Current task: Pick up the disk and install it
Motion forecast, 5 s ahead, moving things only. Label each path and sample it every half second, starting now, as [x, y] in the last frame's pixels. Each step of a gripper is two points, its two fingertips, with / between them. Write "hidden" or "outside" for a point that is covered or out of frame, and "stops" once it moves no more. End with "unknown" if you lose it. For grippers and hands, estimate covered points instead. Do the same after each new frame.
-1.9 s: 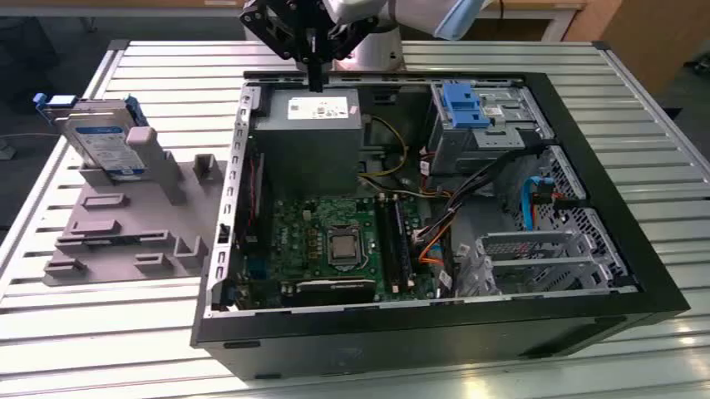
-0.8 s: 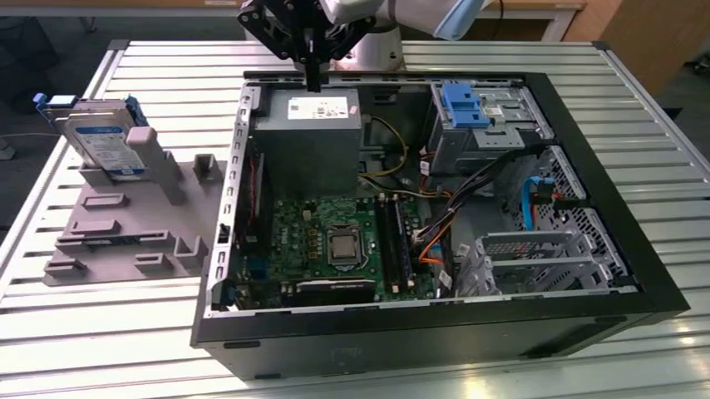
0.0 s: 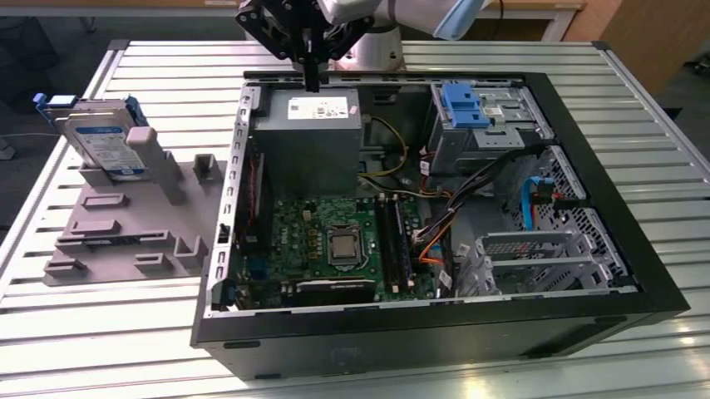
black robot gripper: [309, 90]/[316, 90] [309, 90]/[315, 90] [307, 90]/[314, 90] [306, 90]/[312, 90] [304, 90]/[311, 90] [302, 90]/[309, 90] [300, 91]/[307, 91] [299, 91]/[305, 91] stops

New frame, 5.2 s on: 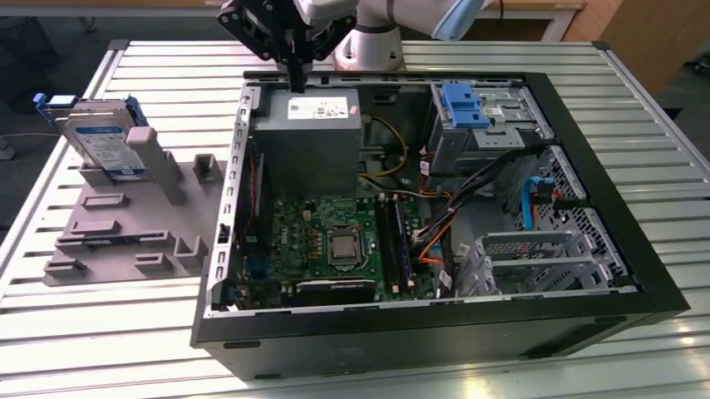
black robot gripper: [294, 91]/[301, 91] [293, 91]/[300, 91] [291, 91]/[298, 91] [290, 91]/[297, 91] [289, 91]/[296, 91] [287, 91]/[294, 91] [286, 92]/[292, 92] [284, 92]/[291, 92] stops

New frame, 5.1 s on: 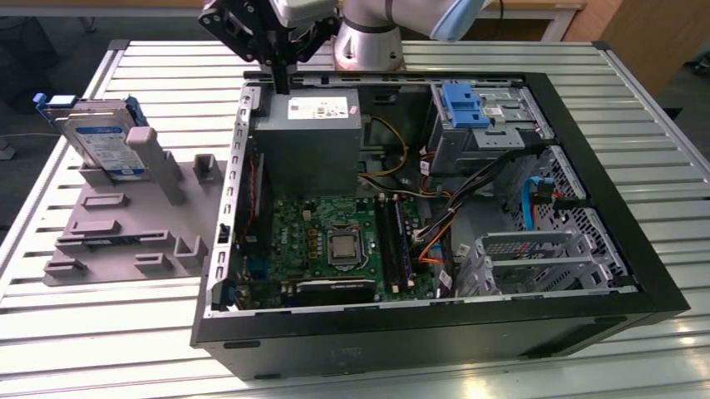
black robot gripper: [280, 92]/[286, 92] [278, 92]/[285, 92] [277, 93]/[283, 93] [276, 93]/[282, 93] [275, 93]/[281, 93] [274, 93]/[280, 93] [272, 93]/[279, 93] [271, 94]/[277, 94] [269, 94]/[276, 94] stops

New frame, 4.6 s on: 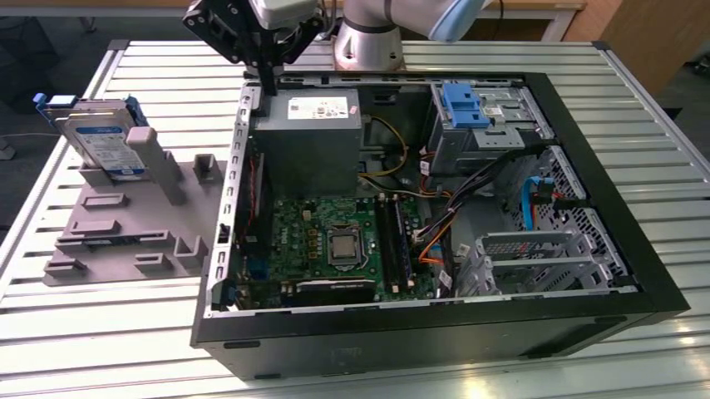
black robot gripper: [267, 94]/[274, 94] [265, 94]/[271, 94] [263, 94]/[270, 94] [262, 94]/[268, 94] [260, 94]/[267, 94] [258, 95]/[265, 95] stops

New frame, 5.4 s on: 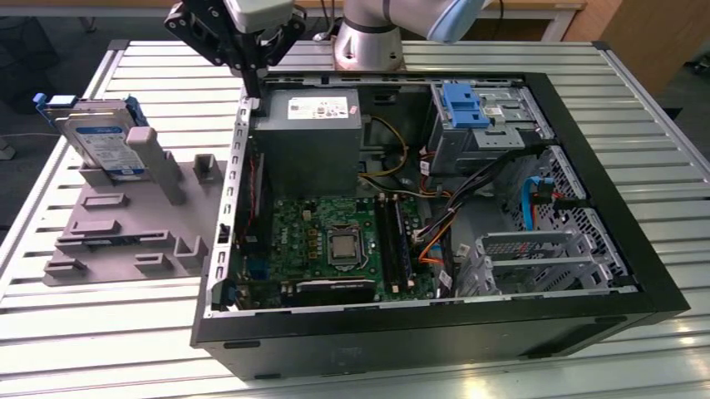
black robot gripper: [252, 96]/[259, 96] [251, 97]/[257, 97] [249, 97]/[256, 97] [248, 97]/[255, 97] [247, 98]/[253, 98] [245, 98]/[252, 98] [244, 98]/[250, 98] [239, 98]/[245, 98] [231, 98]/[238, 98] [224, 98]/[231, 98] [218, 99]/[224, 99]

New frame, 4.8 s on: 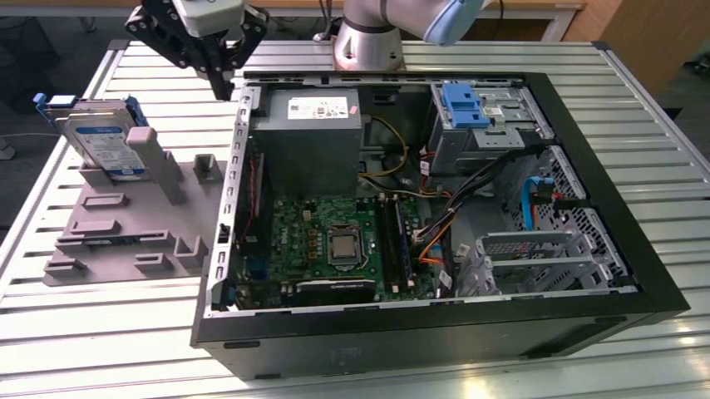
black robot gripper: [220, 99]/[226, 99] [215, 99]/[222, 99] [213, 99]/[219, 99] [211, 99]/[218, 99] [209, 99]/[216, 99] [207, 100]/[214, 100] [205, 100]/[212, 100] [204, 100]/[210, 100] [202, 101]/[208, 101] stops

